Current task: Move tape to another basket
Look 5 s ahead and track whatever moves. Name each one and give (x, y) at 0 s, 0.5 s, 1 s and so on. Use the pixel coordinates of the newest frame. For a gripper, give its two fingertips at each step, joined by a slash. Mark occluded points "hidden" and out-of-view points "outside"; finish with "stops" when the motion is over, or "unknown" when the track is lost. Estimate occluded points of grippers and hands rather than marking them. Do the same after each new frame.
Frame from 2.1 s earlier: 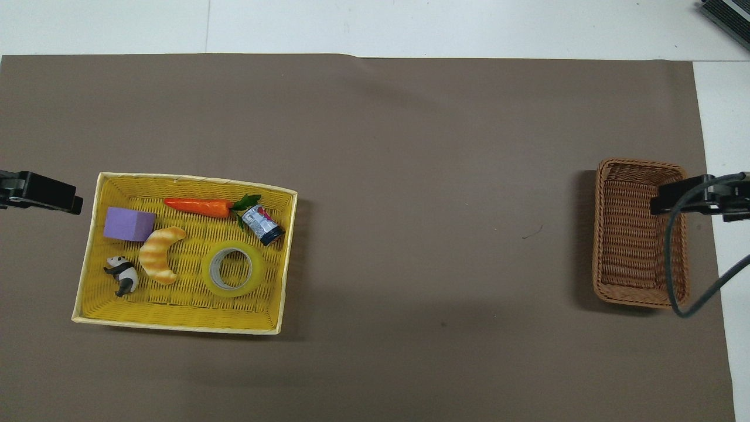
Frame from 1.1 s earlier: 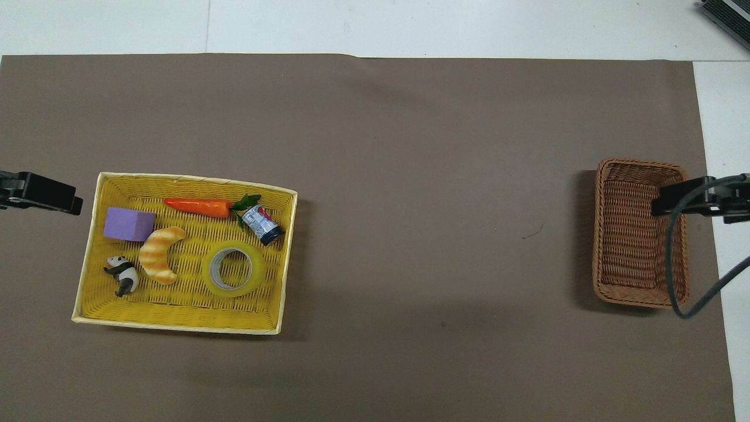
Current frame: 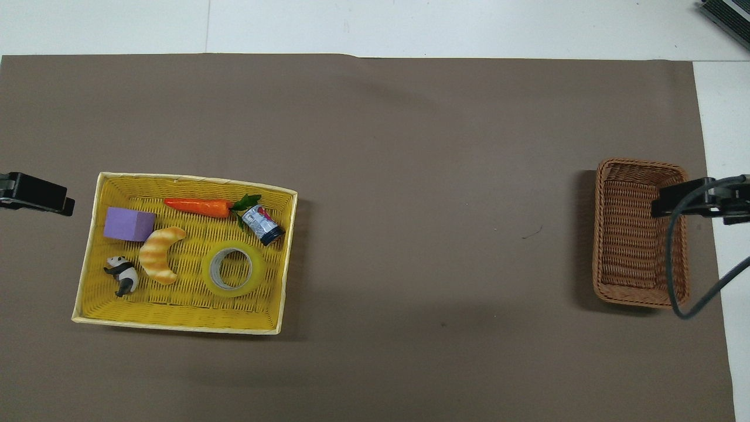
robot's left gripper: (63, 206)/outside (62, 206)/outside (67, 206)/outside (68, 208)/outside (72, 210)/(3, 206) (110, 219)/(47, 215) (176, 233)/(122, 230) (193, 248)/(144, 246) (216, 263)/(178, 263) (220, 270)/(210, 270) (211, 265)/(201, 265)

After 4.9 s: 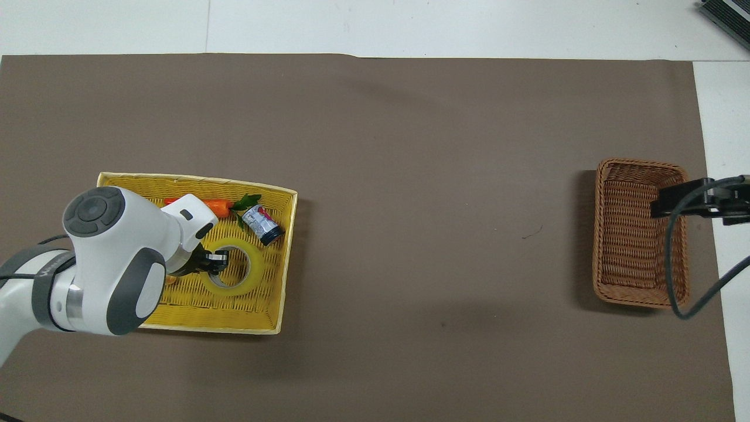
yellow tape roll: (232, 267) (219, 241) (239, 228) (302, 235) (379, 243) (423, 239) (441, 238) (445, 238) (472, 233) (554, 230) (649, 237)
robot's left gripper: (214, 267)/(204, 268) (198, 243)/(188, 244) (214, 230)/(204, 232) (282, 243)/(272, 245) (377, 245)/(367, 249) (416, 242)/(405, 246) (420, 242)/(409, 246) (423, 243)/(411, 246) (432, 227)/(391, 242) (353, 209)/(306, 228) (249, 175)/(203, 191)
robot's right gripper: (733, 217)/(661, 210) (723, 217)/(652, 210) (619, 214)/(566, 207) (487, 225)/(445, 215) (442, 233)/(411, 215) (450, 233)/(422, 216) (464, 230)/(441, 217) (453, 229)/(439, 221) (450, 228)/(446, 225) (531, 222)/(531, 222) (646, 245)/(646, 245)

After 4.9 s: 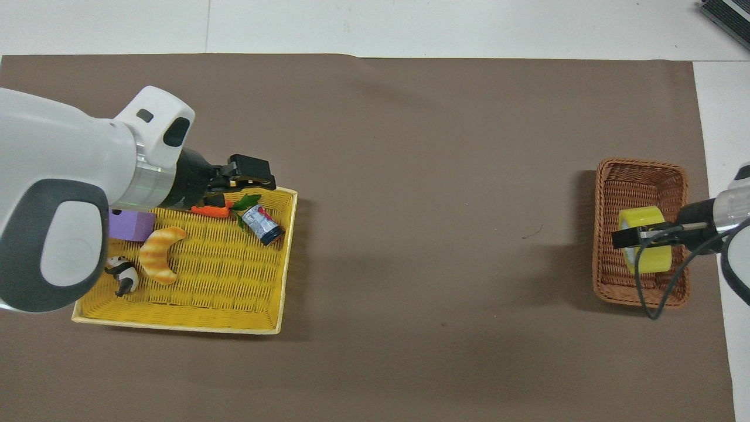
yellow tape roll: (645, 239) (683, 222) (654, 210) (651, 212) (639, 222) (632, 231) stops
robot's left gripper: (267, 180)/(221, 197) (149, 172)/(95, 180) (81, 198)/(16, 196) (70, 202)/(4, 201) (68, 201)/(2, 200) (67, 201)/(1, 200) (70, 203)/(4, 201) (74, 203)/(8, 202) (67, 202)/(1, 202) stops
robot's right gripper: (631, 242)/(631, 242) (685, 235)/(685, 235) (655, 222)/(655, 222) (653, 225)/(653, 225) (655, 229)/(638, 239) (658, 224)/(619, 244) (665, 219)/(617, 231) (641, 219)/(587, 220) (677, 214)/(611, 209) (715, 209)/(639, 204) (701, 206)/(626, 204)

